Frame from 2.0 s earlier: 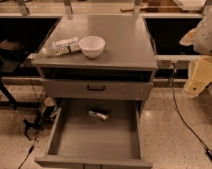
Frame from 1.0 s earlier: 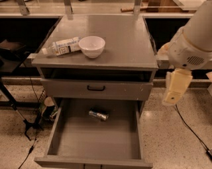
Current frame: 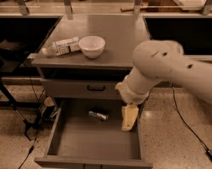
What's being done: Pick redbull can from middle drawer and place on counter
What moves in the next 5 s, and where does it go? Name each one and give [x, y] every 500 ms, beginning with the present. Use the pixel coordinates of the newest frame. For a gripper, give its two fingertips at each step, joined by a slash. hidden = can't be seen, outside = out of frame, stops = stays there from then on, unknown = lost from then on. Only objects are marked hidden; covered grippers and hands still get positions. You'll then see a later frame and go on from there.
robot gripper with yellow fingers: [126, 130]/[125, 119] [110, 134]/[111, 123] [102, 136]/[103, 124] [96, 137]/[98, 124] [94, 135]/[96, 122] [91, 134]/[94, 120] [89, 129]/[93, 117] [88, 127]/[93, 115] [87, 126]/[92, 114] [85, 125]/[91, 113] [83, 124]/[90, 113]

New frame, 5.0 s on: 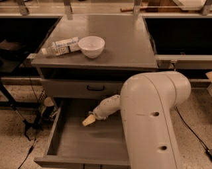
Red Bull can: [98, 115] [98, 115] [97, 115] [92, 116] [89, 116] [89, 116] [89, 117] [92, 118] [99, 118] [105, 119] [111, 120]
robot gripper with yellow fingers: [83, 124]/[90, 113] [83, 125]/[90, 113] [84, 125]/[91, 113] [87, 123]/[92, 115] [88, 123]/[92, 117] [88, 123]/[92, 117] [88, 123]/[92, 117] [92, 125]/[96, 119] [99, 126]/[103, 120] [106, 126]/[109, 120] [112, 128]/[116, 121]

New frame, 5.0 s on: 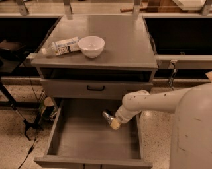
Red Bull can: [111, 120] [120, 119] [130, 114] [140, 107] [145, 97] [151, 86] [153, 78] [147, 68] [140, 58] [137, 56] [134, 53]
robot gripper with yellow fingers: [112, 128]/[116, 121] [123, 127]/[126, 121] [135, 124]/[138, 118] [146, 118]/[148, 111] [152, 109]/[154, 101] [158, 99]/[160, 91] [161, 91]/[163, 83] [153, 79]/[155, 71] [145, 68]/[148, 60] [140, 64]/[143, 57] [135, 60]/[139, 53]

